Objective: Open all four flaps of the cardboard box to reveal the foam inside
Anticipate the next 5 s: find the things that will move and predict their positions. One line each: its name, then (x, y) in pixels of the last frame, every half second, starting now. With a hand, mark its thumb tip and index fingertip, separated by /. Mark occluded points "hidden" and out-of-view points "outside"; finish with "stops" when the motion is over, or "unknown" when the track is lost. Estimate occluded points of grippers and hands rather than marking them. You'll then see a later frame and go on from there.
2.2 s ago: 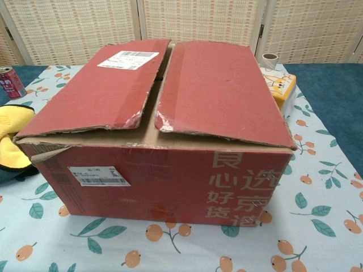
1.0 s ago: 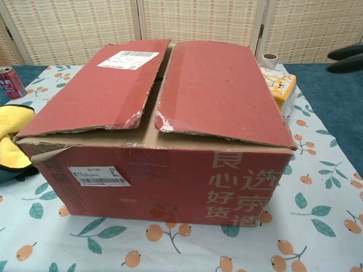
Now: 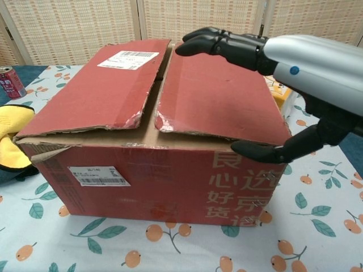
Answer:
red cardboard box: (162, 129) (162, 129) (162, 129) (162, 127) (177, 119) (172, 128) (169, 130) stops
left robot hand: outside outside outside outside outside outside outside (22, 136)/(61, 69) (68, 134)/(114, 69) (96, 138)/(142, 76) (116, 135)/(161, 73)
right robot hand: (231, 146)/(175, 52) (198, 144)/(145, 56) (176, 134)/(125, 48) (188, 103)/(141, 17) outside outside outside outside outside outside outside

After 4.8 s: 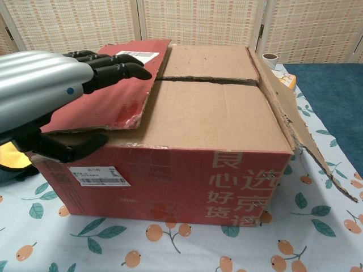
red cardboard box: (169, 130) (169, 130) (169, 130) (167, 127) (160, 120) (154, 119) (168, 133) stops
left robot hand: (108, 138)/(152, 76) (127, 130)/(173, 67) (134, 114)/(182, 48) (113, 85)/(158, 19) (71, 40)/(116, 0) outside outside outside outside outside outside
right robot hand: outside outside outside outside outside outside outside (347, 0)/(315, 0) (280, 57)/(245, 0) (238, 71)/(205, 15) (232, 81)/(202, 31)

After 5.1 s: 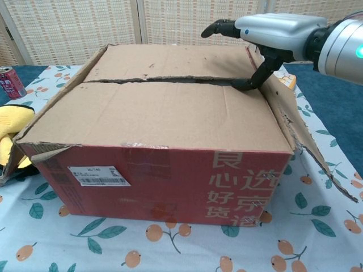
red cardboard box: (167, 133) (167, 133) (167, 127) (168, 117) (168, 118) (167, 126) (167, 132) (167, 132) (167, 132) (166, 128) (166, 120)
right robot hand: (230, 83)/(201, 36) (224, 78)/(196, 29) (218, 48)/(190, 16) (212, 6)/(185, 2) outside outside (223, 7)/(215, 2) (212, 32)/(200, 14) (206, 57)/(188, 32) (204, 39)/(180, 20) (205, 12)/(176, 1)

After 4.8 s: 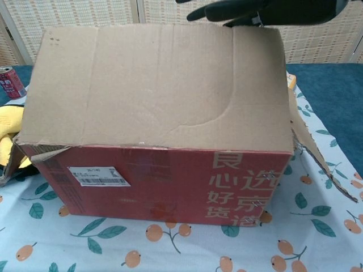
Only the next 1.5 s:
red cardboard box: (164, 124) (168, 115) (167, 124) (163, 144)

